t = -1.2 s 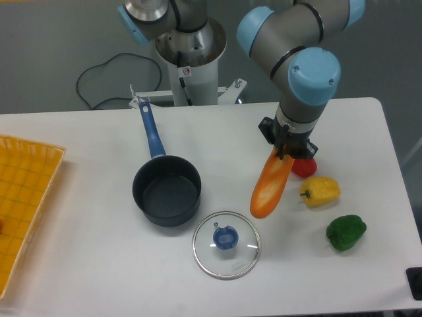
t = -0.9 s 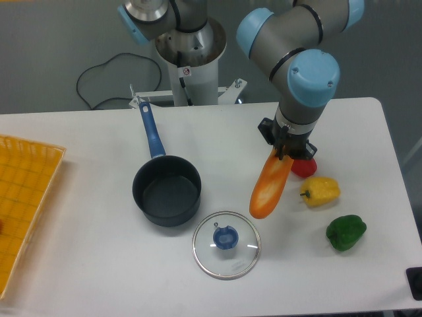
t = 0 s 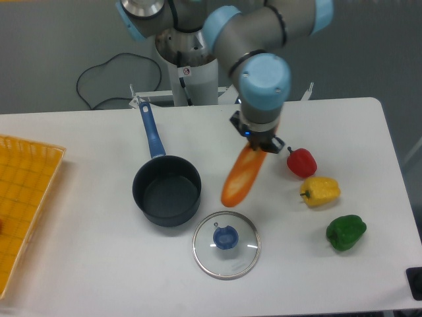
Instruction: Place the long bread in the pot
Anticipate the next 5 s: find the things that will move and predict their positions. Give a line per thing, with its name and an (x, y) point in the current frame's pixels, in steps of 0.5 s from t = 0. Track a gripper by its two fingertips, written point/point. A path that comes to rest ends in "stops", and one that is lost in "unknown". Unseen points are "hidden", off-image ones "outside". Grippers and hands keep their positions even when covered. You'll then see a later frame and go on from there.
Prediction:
long bread: (254, 156) (206, 153) (193, 150) (189, 152) (189, 157) (188, 162) stops
gripper: (258, 147)/(254, 144) (210, 146)/(206, 143) (194, 144)/(191, 142) (193, 148)/(189, 145) (192, 153)/(187, 148) (193, 158)/(182, 150) (193, 165)/(174, 150) (192, 166)/(174, 151) (188, 171)/(175, 161) (186, 178)/(174, 169) (188, 183)/(167, 167)

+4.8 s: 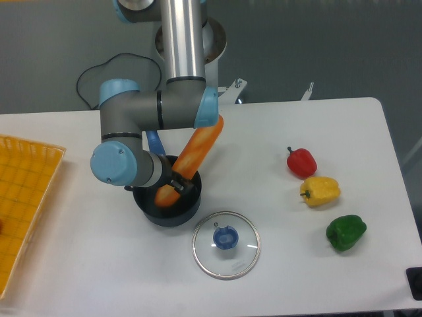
long bread: (189, 161) (189, 161) (190, 161) (186, 158) (172, 149) (162, 143) (160, 156) (161, 175) (158, 182) (154, 195) (150, 206)
gripper: (188, 182)/(169, 167) (189, 181)/(164, 162) (188, 179)/(169, 165) (178, 171)/(177, 171) (160, 148)/(160, 148) (153, 140)/(153, 140) (153, 156)/(153, 156) (158, 186)/(157, 185) (154, 188)/(144, 183) (162, 191)/(132, 176) (163, 193)/(133, 178)

